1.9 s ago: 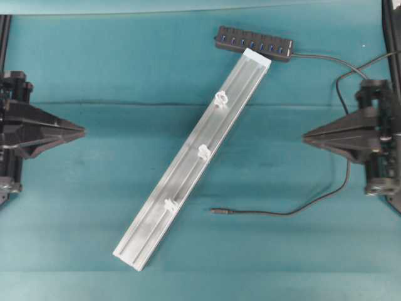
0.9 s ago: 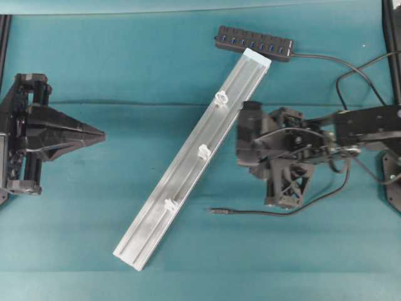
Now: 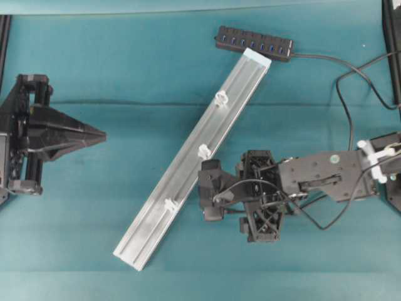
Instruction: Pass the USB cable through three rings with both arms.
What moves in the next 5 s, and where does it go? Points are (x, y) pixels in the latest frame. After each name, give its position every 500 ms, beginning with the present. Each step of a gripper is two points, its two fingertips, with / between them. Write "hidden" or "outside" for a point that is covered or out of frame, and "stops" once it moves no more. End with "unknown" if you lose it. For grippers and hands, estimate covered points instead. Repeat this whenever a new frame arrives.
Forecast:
black USB cable: (346, 114) (346, 114) (346, 114) (346, 114) (346, 114) (346, 114) (347, 112) (347, 105) (346, 83) (345, 69) (345, 56)
robot's left gripper: (99, 136)/(99, 136) (99, 136)/(99, 136) (99, 136)/(99, 136) (91, 132)/(91, 132) (86, 130)/(86, 130) (86, 130)/(86, 130) (87, 130)/(87, 130) (88, 134)/(88, 134) (88, 135)/(88, 136) (90, 125)/(90, 125) (96, 123)/(96, 123)
robot's right gripper: (241, 225)/(239, 186) (240, 232)/(238, 195) (237, 231)/(238, 195) (237, 224)/(238, 201) (237, 223)/(238, 216) (239, 222)/(239, 216) (249, 180)/(250, 173) (270, 129)/(271, 122) (273, 74)/(273, 68) (271, 64)/(269, 58) (282, 51)/(280, 45)

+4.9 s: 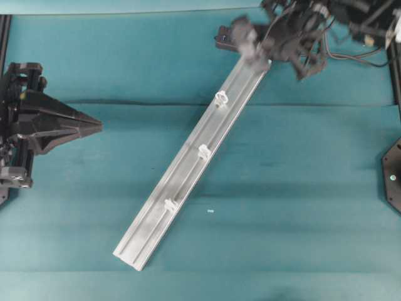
black USB cable: (345, 56) (344, 54) (336, 54) (329, 55) (324, 53) (318, 51) (315, 50) stops
robot's left gripper: (96, 123)/(96, 124) (98, 120)/(98, 120) (103, 121)/(103, 121) (110, 122)/(110, 122) (130, 92)/(131, 130) (146, 95)/(154, 127) (180, 89)/(196, 113) (201, 98)/(218, 123) (202, 92)/(218, 116) (212, 92)/(229, 116) (216, 98)/(227, 114)
robot's right gripper: (277, 56)/(274, 51) (276, 44)/(274, 39) (262, 69)/(258, 64) (248, 80)/(244, 76) (239, 90)/(235, 86) (231, 97)/(227, 93) (231, 99)/(228, 94) stops

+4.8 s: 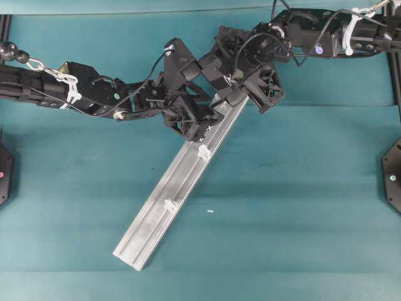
black USB cable: (315, 50) (315, 50) (314, 50) (313, 50) (310, 51) (306, 52) (303, 53) stops
robot's left gripper: (212, 95)/(229, 118) (219, 107)/(220, 110) (217, 107)/(219, 109) (217, 108)/(219, 110) (211, 112)/(213, 114) (204, 113)/(206, 115) (202, 115)/(204, 116) (203, 114)/(205, 116) (203, 115)/(205, 116) (197, 113)/(205, 119) (172, 112)/(191, 129)
robot's right gripper: (229, 99)/(225, 95) (229, 100)/(225, 95) (226, 97)/(223, 93) (230, 103)/(221, 86) (234, 105)/(224, 73) (242, 102)/(233, 70) (229, 113)/(219, 80) (222, 117)/(211, 84) (212, 109)/(209, 103) (211, 108)/(209, 102) (218, 112)/(214, 106)

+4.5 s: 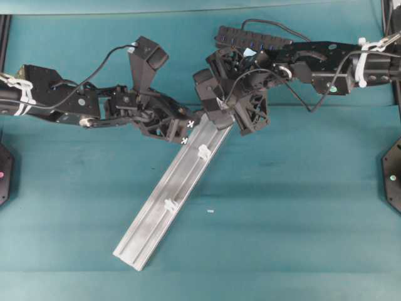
black USB cable: (302, 54) (302, 55) (302, 56) (303, 58) (303, 59) stops
robot's left gripper: (197, 113)/(205, 119) (172, 112)/(191, 129) (144, 112)/(158, 133) (129, 112)/(142, 135) (119, 111)/(131, 133) (116, 113)/(127, 135) (140, 127)/(150, 147) (169, 137)/(182, 157) (188, 145)/(202, 165) (192, 146)/(208, 165) (203, 152)/(205, 155)
robot's right gripper: (211, 108)/(209, 103) (218, 112)/(214, 107) (223, 120)/(219, 115) (227, 126)/(223, 122) (220, 137)/(215, 133) (214, 146)/(210, 141) (210, 144)/(206, 140) stops

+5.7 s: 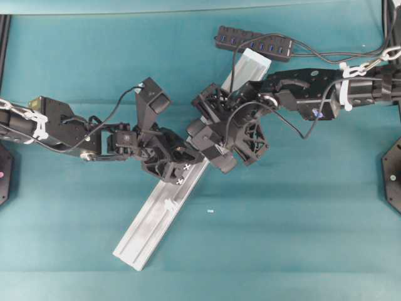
black USB cable: (302, 62) (302, 63) (301, 65) (300, 68) (299, 68) (299, 69) (298, 69) (297, 70) (297, 73) (296, 76) (295, 81)
robot's left gripper: (203, 152)/(205, 155) (198, 156)/(200, 158) (187, 164)/(189, 165) (174, 163)/(176, 165) (175, 163)/(176, 164) (174, 166)/(175, 168) (163, 163)/(169, 172) (127, 159)/(143, 180) (107, 154)/(118, 182) (105, 152)/(115, 180) (104, 152)/(114, 179)
robot's right gripper: (208, 144)/(204, 139) (218, 152)/(197, 121) (218, 148)/(198, 117) (204, 165)/(183, 136) (189, 167)/(174, 139) (186, 169)/(183, 165) (187, 166)/(184, 162) (193, 161)/(190, 158) (194, 176)/(190, 172) (190, 183)/(186, 180) (181, 193)/(177, 190)

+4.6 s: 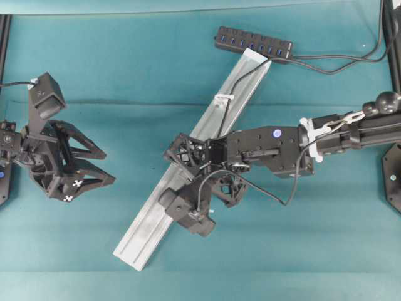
black USB cable: (296, 77) (294, 82) (294, 85) (294, 84) (294, 84) (294, 84) (294, 84) (294, 84) (294, 85) (292, 88) (289, 90)
robot's left gripper: (105, 152)/(115, 180) (104, 152)/(114, 179) (112, 170)/(119, 190) (144, 189)/(152, 211) (149, 196)/(161, 217) (156, 198)/(167, 219) (160, 202)/(168, 218) (163, 213)/(164, 217) (162, 214)/(164, 217) (156, 215)/(157, 218) (140, 212)/(141, 215)
robot's right gripper: (188, 184)/(185, 181) (179, 197)/(175, 194) (175, 206)/(172, 202) (175, 202)/(171, 198) (174, 201)/(171, 197) (174, 200)/(170, 196) (174, 199)/(170, 195) (174, 200)/(170, 196) (174, 201)/(170, 196) (183, 212)/(160, 182) (179, 196)/(163, 161)

